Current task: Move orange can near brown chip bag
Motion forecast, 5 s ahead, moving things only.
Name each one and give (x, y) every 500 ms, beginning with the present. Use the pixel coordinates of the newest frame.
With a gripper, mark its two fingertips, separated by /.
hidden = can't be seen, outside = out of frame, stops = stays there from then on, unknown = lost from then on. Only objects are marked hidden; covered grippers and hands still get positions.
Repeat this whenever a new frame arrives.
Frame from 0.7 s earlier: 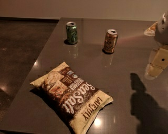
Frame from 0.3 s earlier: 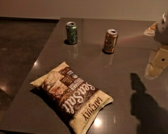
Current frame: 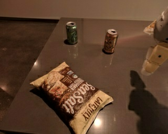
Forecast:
orange soda can: (111, 42) (111, 42) (111, 42) (111, 42) (111, 42) (111, 42) (111, 42) (109, 41) (107, 41) (103, 41) (96, 45)
robot gripper: (144, 74)/(144, 31) (135, 61)/(146, 27) (126, 53)/(140, 26) (116, 48)/(130, 27) (106, 42)/(120, 28) (103, 42)/(115, 30) (102, 42)/(112, 31) (101, 41)/(110, 32) (101, 40)/(108, 32) (99, 41)/(104, 33) (92, 46)/(96, 37)

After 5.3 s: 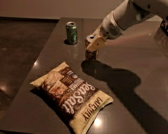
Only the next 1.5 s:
orange soda can: (92, 48) (90, 53) (90, 58) (89, 60)
robot gripper: (88, 50)/(92, 39) (87, 55)/(90, 44) (86, 60)/(89, 48) (86, 62)/(88, 50)

